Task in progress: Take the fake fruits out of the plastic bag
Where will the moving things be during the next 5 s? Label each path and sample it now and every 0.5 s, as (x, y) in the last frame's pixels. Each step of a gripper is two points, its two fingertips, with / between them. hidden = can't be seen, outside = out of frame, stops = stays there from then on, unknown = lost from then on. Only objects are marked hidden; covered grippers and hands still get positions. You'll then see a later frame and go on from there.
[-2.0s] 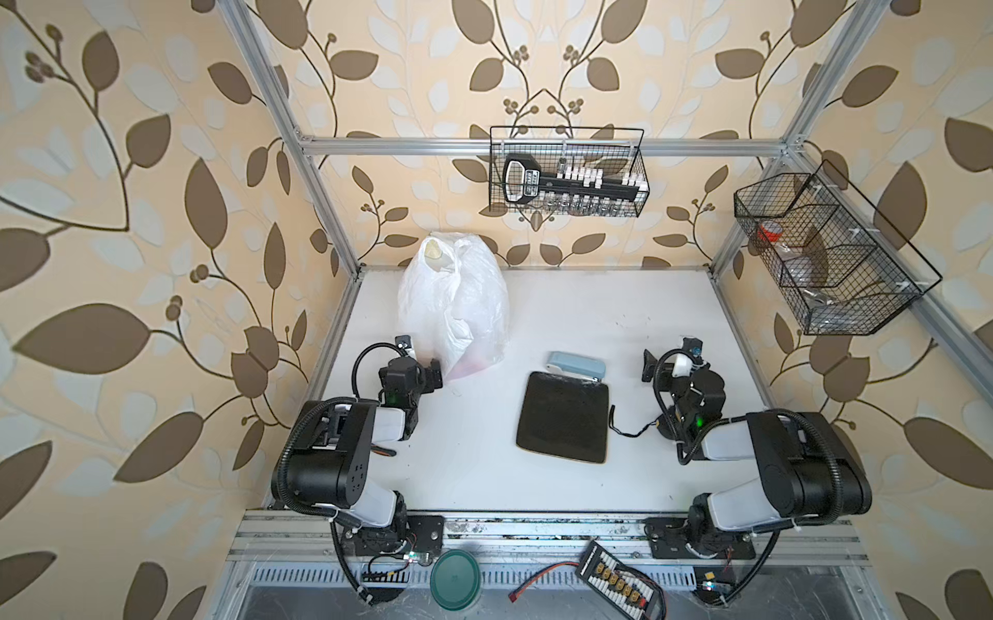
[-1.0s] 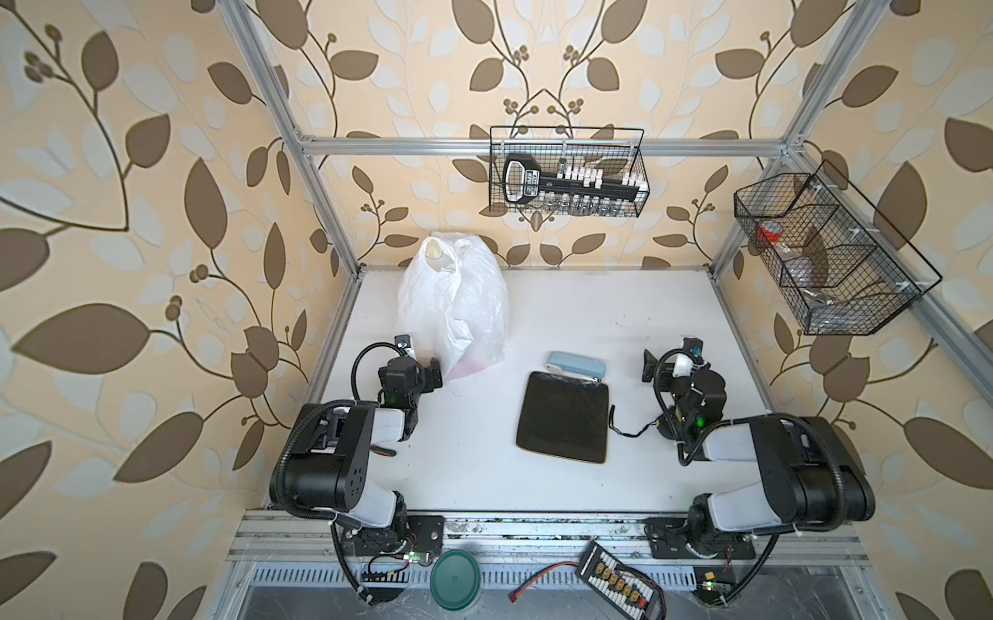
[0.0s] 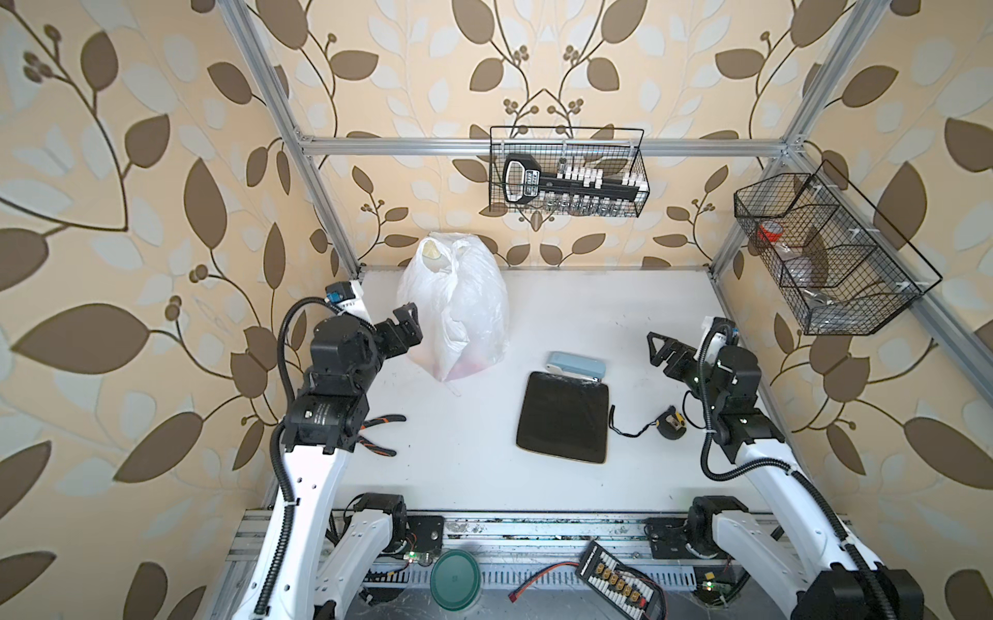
white plastic bag: (453, 305) (453, 305) (453, 305) (453, 307) (450, 313) (448, 320) (446, 322) (442, 329) (441, 332) (446, 323) (447, 305)
robot's left gripper: (374, 321)/(414, 306) (428, 270)/(468, 265) (446, 264)/(462, 261) (441, 270)/(442, 270) (406, 324)/(407, 324) (414, 354)/(415, 354) (398, 366)/(399, 365) (379, 379)/(416, 360) (354, 366)/(400, 351) (382, 350)/(389, 349) (387, 284)/(388, 284)
robot's right gripper: (649, 336)/(678, 348) (610, 337)/(640, 344) (612, 335)/(641, 344) (608, 327)/(635, 335) (528, 316)/(554, 313) (462, 288)/(484, 289) (475, 290)/(476, 290) (488, 311)/(489, 311) (497, 319)/(498, 319) (488, 297)/(489, 297) (466, 241)/(466, 241)

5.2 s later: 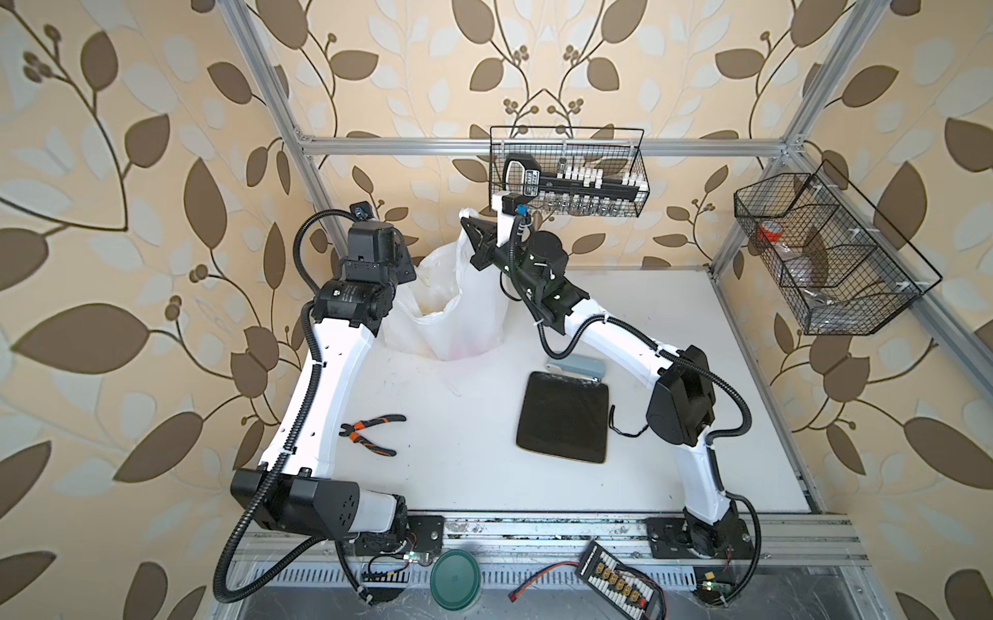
white plastic bag: (445, 296) (448, 301) (481, 339) (482, 341) (482, 342) (482, 343) (481, 344) stops
fake strawberry with pale top: hidden (453, 330) (459, 350) (462, 350) (462, 351) (461, 352) (461, 354) (462, 356) (464, 357) (467, 358) (476, 357)
yellow fake lemon with leaves: hidden (444, 316) (456, 336) (456, 336) hidden hidden hidden hidden hidden hidden hidden
robot's left gripper: (388, 256)/(389, 256) (418, 294)/(418, 294) (444, 364)/(445, 364) (449, 377)/(450, 377) (447, 373)/(448, 373) (444, 377)/(445, 377) (443, 378)/(443, 378) (448, 383)/(449, 382) (451, 387)/(452, 387) (444, 387)/(445, 386) (443, 392)/(444, 391)
robot's right gripper: (464, 218)/(464, 218) (496, 268)/(496, 267) (554, 340)/(554, 339) (570, 360)/(592, 352) (510, 376)/(522, 362) (454, 357)/(468, 349) (459, 342)/(478, 343) (459, 343)/(477, 350) (458, 337)/(473, 345) (466, 344)/(479, 349) (469, 342)/(483, 342)

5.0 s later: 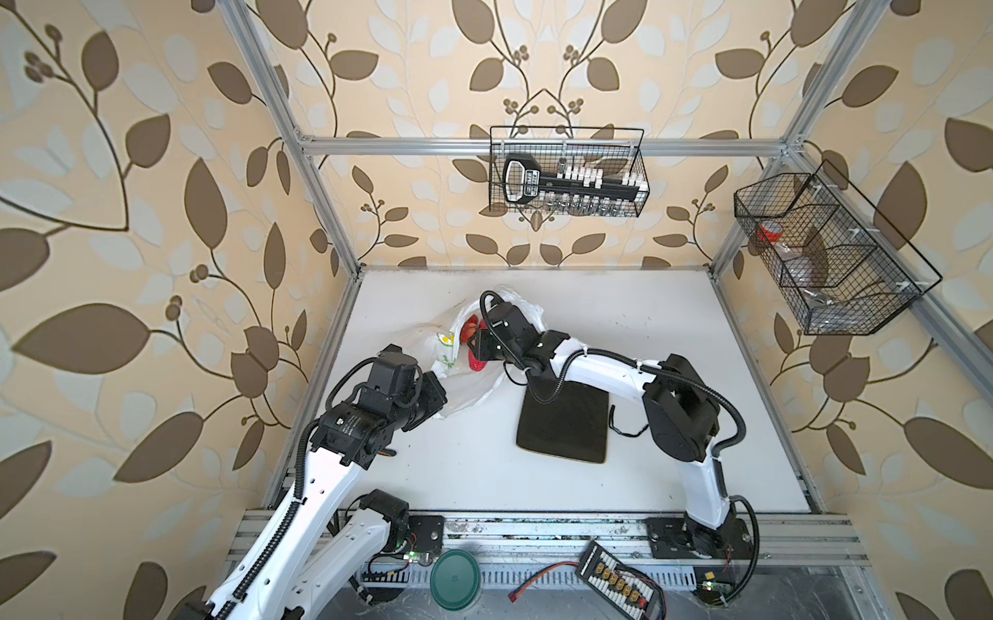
fake strawberry with pale top: (476, 357) (506, 397) (539, 437) (545, 430) stops
robot's right gripper: (469, 342)/(483, 342) (482, 383)/(494, 374) (530, 432)/(542, 422) (529, 421)/(542, 414) (524, 420)/(546, 407) (511, 431)/(524, 409) (453, 373)/(470, 363) (473, 343)/(495, 344) (479, 326)/(502, 333) (482, 323)/(498, 329) (481, 335)/(495, 338)

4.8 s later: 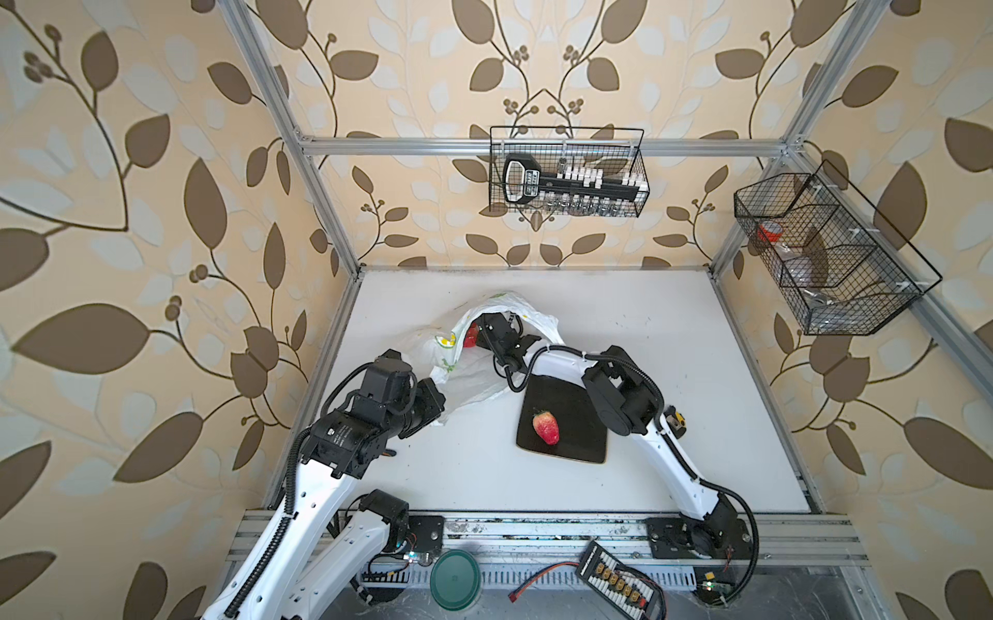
fake strawberry with pale top: hidden (481, 341) (495, 354) (488, 358) (485, 365) (482, 368) hidden hidden (497, 367) (515, 397) (581, 442)
red fake strawberry: (472, 336) (463, 364) (483, 380) (470, 371) (462, 377) (456, 383) stops
robot's right gripper: (483, 327)/(496, 332) (473, 344)/(487, 343) (488, 358)/(502, 354) (476, 348)/(490, 344) (470, 363)/(494, 359) (470, 353)/(492, 348) (473, 364)/(492, 360) (474, 361)/(488, 358) (488, 368)/(500, 361) (502, 405)/(510, 391) (572, 454)/(585, 447)

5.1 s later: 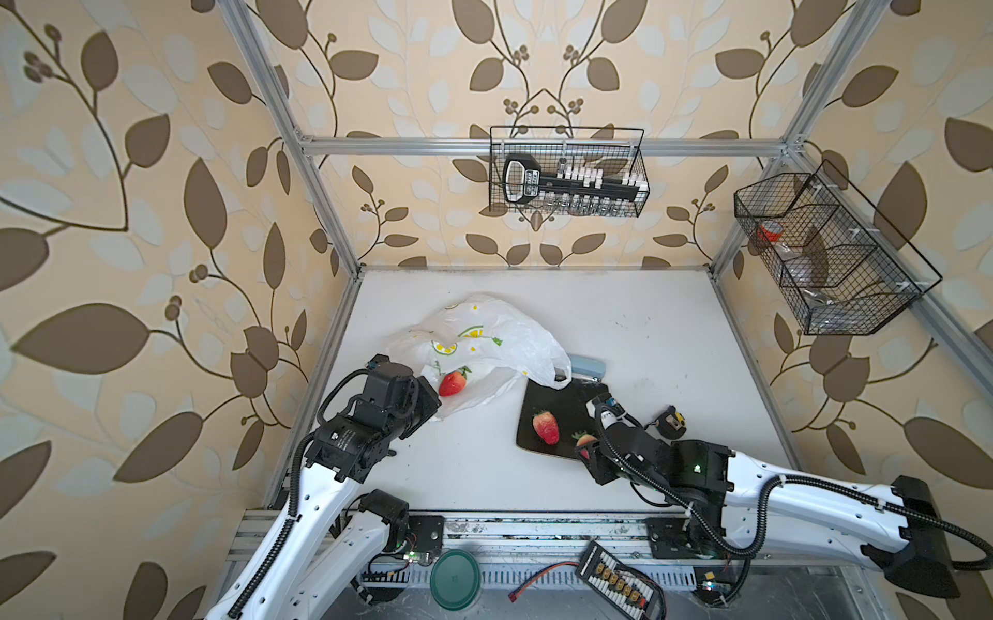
fake strawberry with pale top: (590, 448) (583, 429) stops
red fake strawberry: (453, 381) (453, 381) (453, 381) (453, 381) (453, 383) (451, 386) (452, 387) (467, 393) (504, 409) (565, 397) (566, 402)
robot's right gripper: (577, 451)/(591, 446) (575, 419)/(590, 419) (565, 418)/(593, 415) (504, 381)/(520, 373) (451, 397)/(471, 388) (437, 380)/(463, 375) (447, 376)/(463, 373) (454, 382)/(469, 375) (492, 403)/(506, 393) (562, 382)/(578, 381) (562, 388)/(577, 389)

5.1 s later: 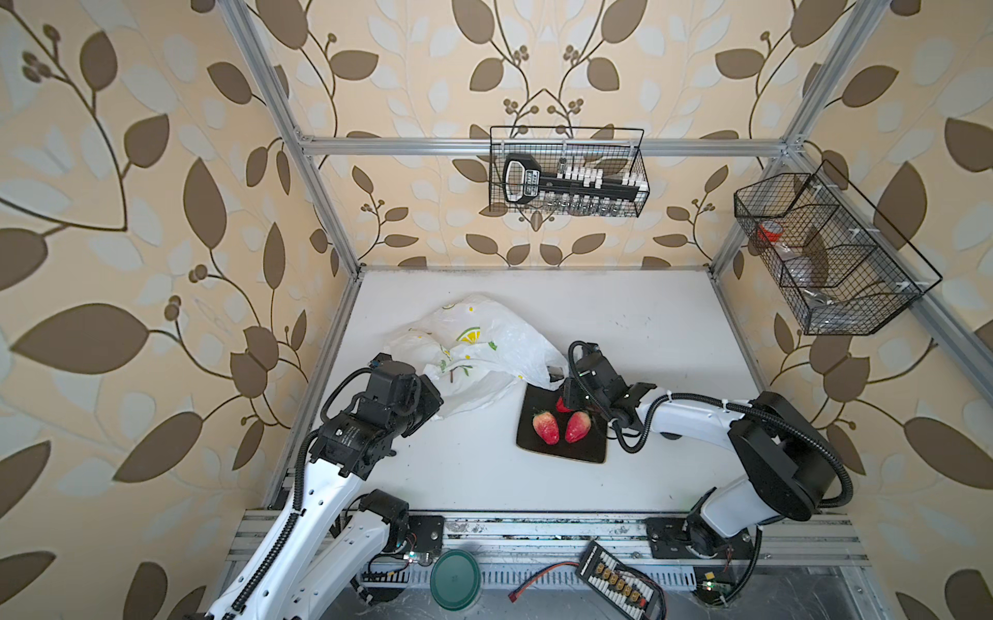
yellow fake lemon with leaves: hidden hidden hidden hidden hidden (449, 367) (452, 364) (463, 365) (478, 379) (519, 396) (574, 405)
robot's right gripper: (561, 390)/(578, 391) (564, 379)/(586, 381) (506, 389)/(521, 376) (448, 388)/(463, 382) (451, 372)/(469, 371) (442, 357)/(466, 358) (453, 357)/(459, 358) (461, 360)/(463, 360) (475, 382)/(477, 381) (529, 423)/(531, 421) (595, 418)/(597, 418)

